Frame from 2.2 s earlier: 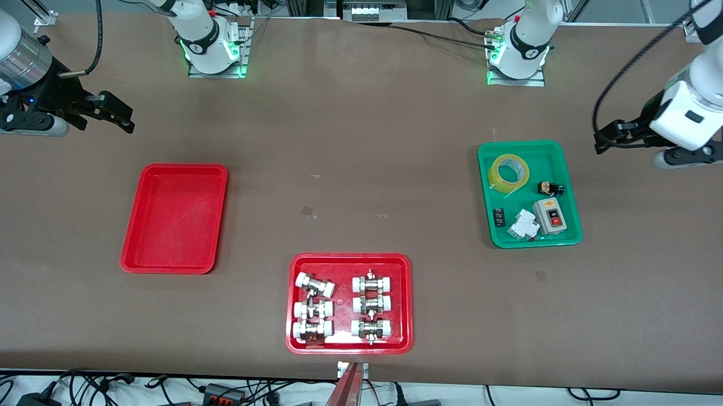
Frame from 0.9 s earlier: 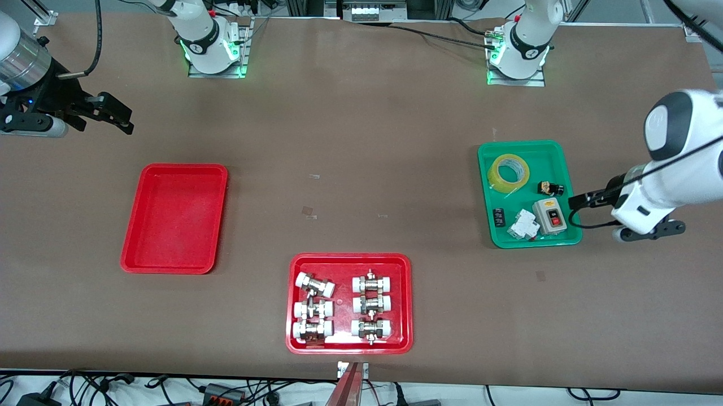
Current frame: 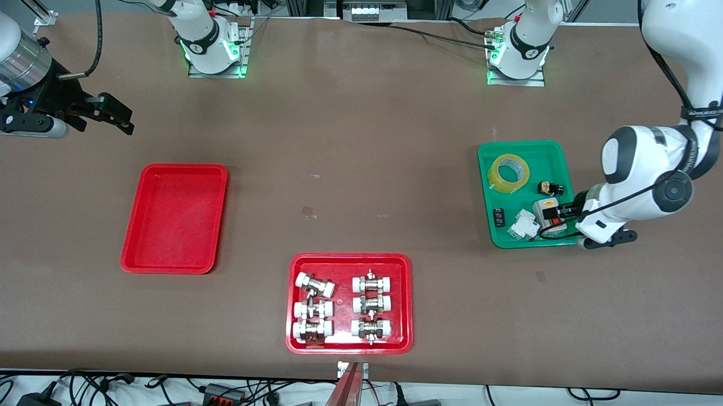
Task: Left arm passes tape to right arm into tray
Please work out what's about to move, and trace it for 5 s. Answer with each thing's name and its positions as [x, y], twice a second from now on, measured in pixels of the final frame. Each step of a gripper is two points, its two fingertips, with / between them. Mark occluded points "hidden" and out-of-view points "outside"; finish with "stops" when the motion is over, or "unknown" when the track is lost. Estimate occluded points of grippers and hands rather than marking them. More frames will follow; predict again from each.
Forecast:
yellow tape roll: [508, 173] [508, 173] [508, 173] [508, 173] [508, 173] [510, 174] [512, 176] [507, 183] [496, 194] [443, 193] [386, 187]
robot's left gripper: [545, 215]/[576, 209] [527, 197]/[556, 192] [508, 168]/[538, 163] [517, 171]/[546, 164] [513, 171]/[541, 164] [509, 172]/[535, 165] [520, 172]/[527, 170] [528, 178]/[535, 175] [512, 189]/[518, 188] [455, 200]/[462, 198] [381, 194]/[388, 193]

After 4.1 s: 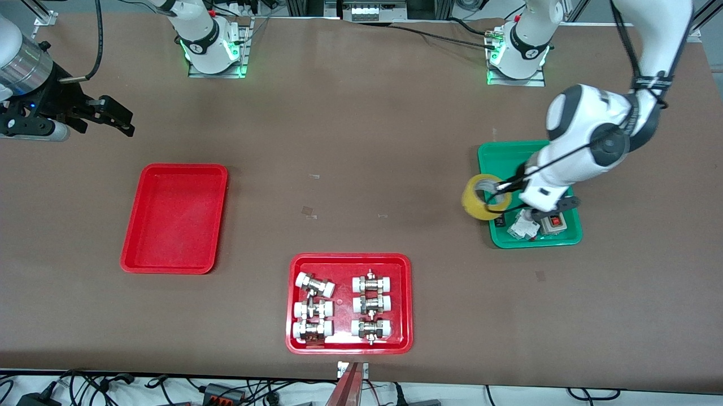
yellow tape roll: [486, 197] [429, 191] [373, 186] [322, 181] [309, 181] [297, 182] [289, 183] [289, 183] [281, 190] [223, 207] [192, 211]
robot's left gripper: [496, 192]/[503, 190] [442, 201]/[449, 199] [367, 189]/[374, 188] [335, 179]/[343, 180] [310, 185]/[318, 186] [303, 180]/[311, 181] [304, 182]/[312, 184] [304, 183]/[311, 184] [334, 207]/[359, 207] [502, 208]/[536, 206] [568, 222]/[608, 216]
robot's right gripper: [86, 130]/[130, 133] [82, 131]/[125, 135] [102, 135]/[142, 136] [179, 154]/[204, 146] [251, 183]/[274, 171] [271, 189]/[295, 176] [269, 193]/[291, 179] [274, 192]/[289, 182] [272, 194]/[287, 184] [207, 213]/[216, 205] [178, 216]/[183, 208]

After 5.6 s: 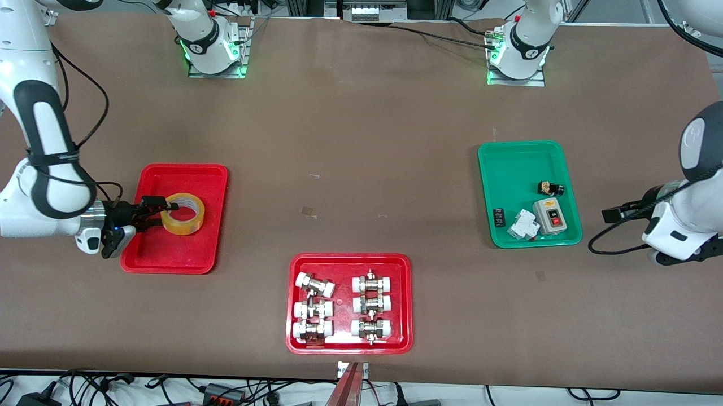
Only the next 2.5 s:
robot's left gripper: [608, 213]/[652, 202] [579, 195]/[619, 184] [565, 187]/[603, 178] [552, 187]/[592, 180] [548, 189]/[589, 182] [554, 187]/[594, 180]
robot's right gripper: [165, 221]/[177, 207] [144, 235]/[165, 214] [116, 195]/[153, 183] [98, 150]/[140, 146] [74, 141]/[120, 138] [75, 141]/[120, 139]

